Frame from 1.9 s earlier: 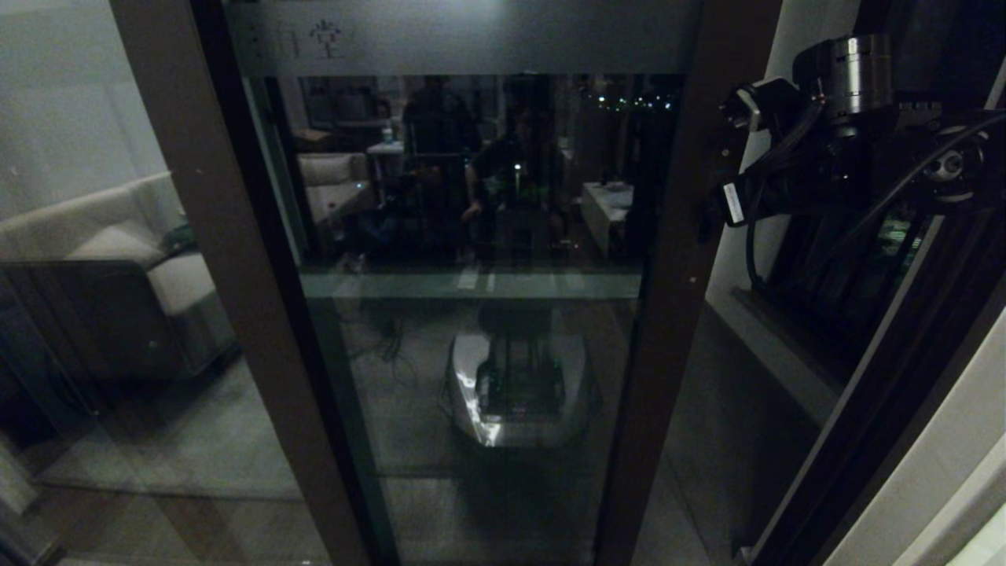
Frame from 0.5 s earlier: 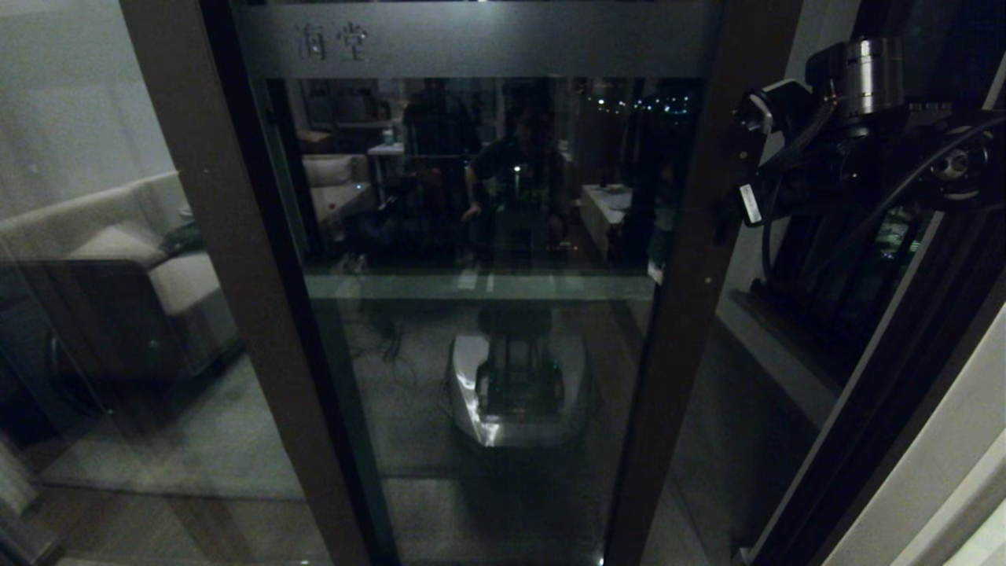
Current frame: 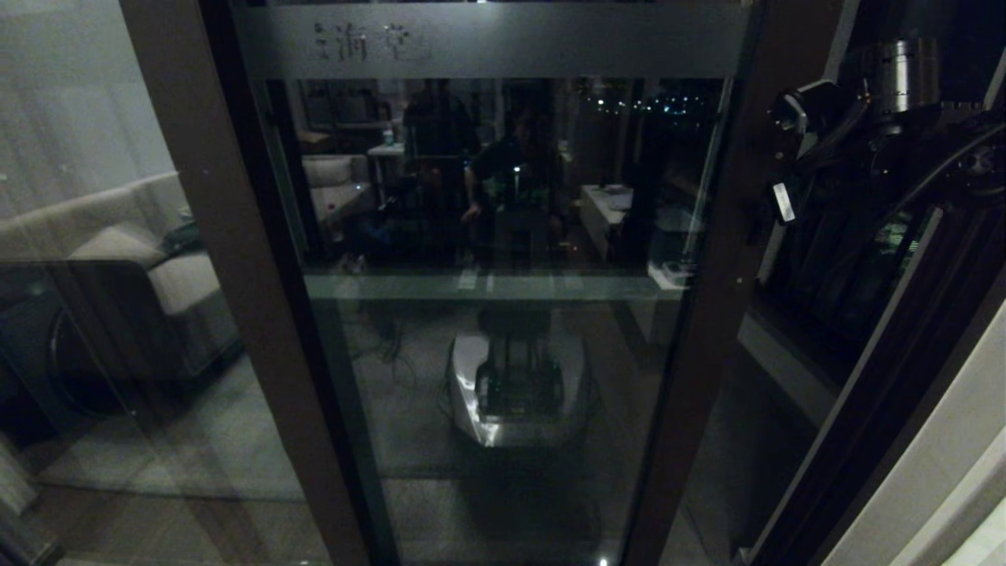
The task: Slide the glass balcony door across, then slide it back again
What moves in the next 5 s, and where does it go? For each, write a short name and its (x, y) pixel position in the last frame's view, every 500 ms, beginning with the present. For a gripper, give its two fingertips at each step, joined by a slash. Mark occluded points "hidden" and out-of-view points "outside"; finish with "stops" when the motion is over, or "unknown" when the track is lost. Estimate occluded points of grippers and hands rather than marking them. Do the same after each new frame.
sliding glass door: (429, 270) (457, 270) (475, 267) (476, 267) (476, 267) (476, 267) (476, 267) (477, 268) (481, 270) (489, 270) (512, 270)
right gripper: (758, 189)/(762, 197) (799, 187)/(804, 195) (853, 179)/(858, 189) (883, 181)/(888, 191) (846, 186)/(850, 196) (828, 194)/(833, 203) (832, 194)/(837, 204) (832, 195)/(837, 205) (831, 197)/(836, 206) (841, 197)/(845, 206) (867, 197)/(871, 206)

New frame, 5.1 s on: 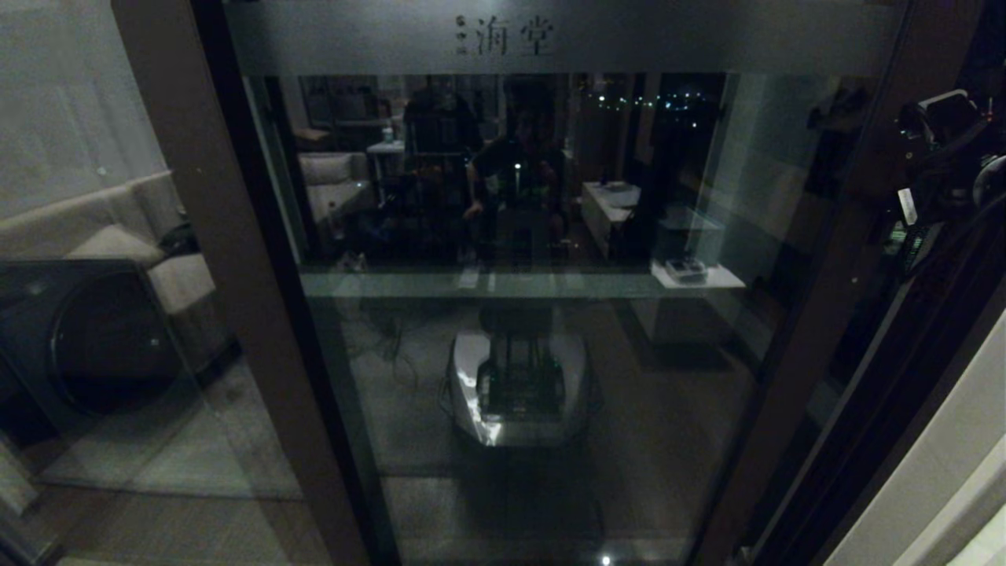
sliding glass door: (516, 270) (539, 267) (548, 268) stops
right gripper: (871, 197)/(876, 206) (902, 198)/(906, 207) outside outside outside (940, 186)/(943, 197) (935, 192)/(938, 203) (924, 194)/(927, 205) (913, 197)/(916, 208) (903, 201)/(906, 212) (901, 202)/(904, 213)

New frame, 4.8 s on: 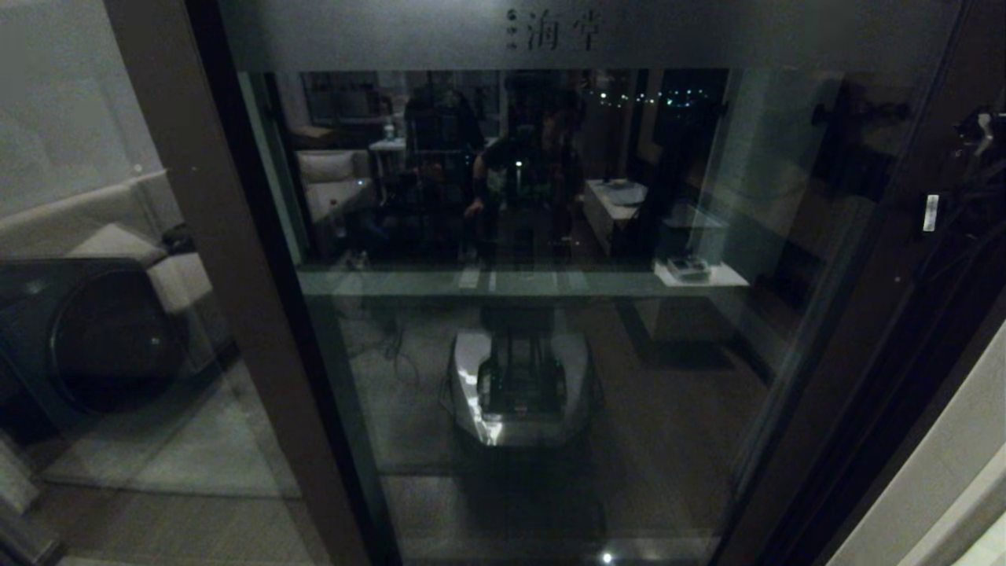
sliding glass door: (550, 269) (550, 269) (550, 269) (556, 270) (566, 271) (576, 272) (582, 272) (587, 272) (593, 271) stops
right gripper: (902, 201)/(905, 212) (899, 204)/(902, 215) (897, 204)/(900, 215) (901, 204)/(904, 215) (910, 203)/(913, 214) (919, 203)/(922, 214) (924, 205)/(927, 216) (926, 206)/(930, 217) (935, 203)/(939, 214) (944, 200)/(948, 211) outside

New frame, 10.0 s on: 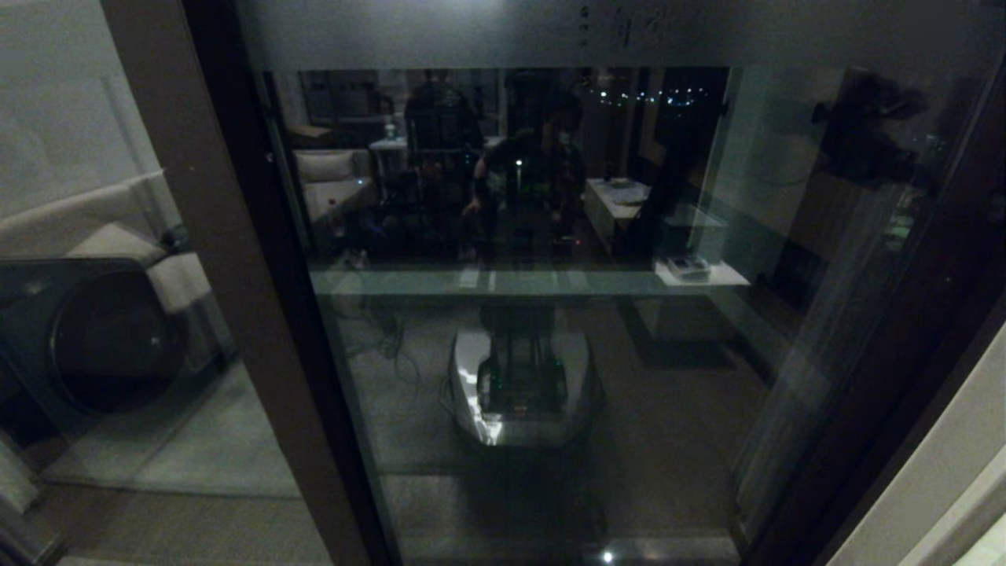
sliding glass door: (600, 269) (600, 269) (600, 269) (600, 269) (600, 269) (600, 269) (598, 269) (596, 269) (592, 269) (585, 269) (575, 269)
right gripper: outside outside (965, 214)/(965, 223) (949, 226)/(949, 235) (945, 228)/(945, 237) (945, 229)/(945, 239) (942, 231)/(942, 240) (940, 231)/(940, 241) (937, 231)/(937, 241) (931, 231)/(931, 240) (924, 230)/(924, 239)

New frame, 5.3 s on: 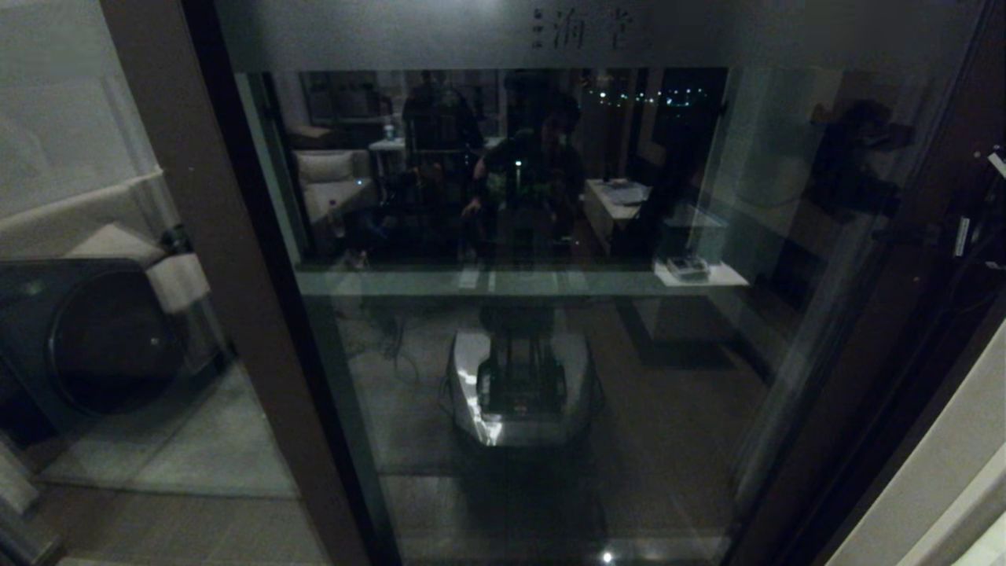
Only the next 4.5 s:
right gripper: (920, 230)/(920, 239) (907, 230)/(907, 240) (898, 231)/(898, 240) (911, 228)/(911, 237) (924, 225)/(924, 235) (927, 224)/(927, 233) (917, 224)/(917, 233) stops

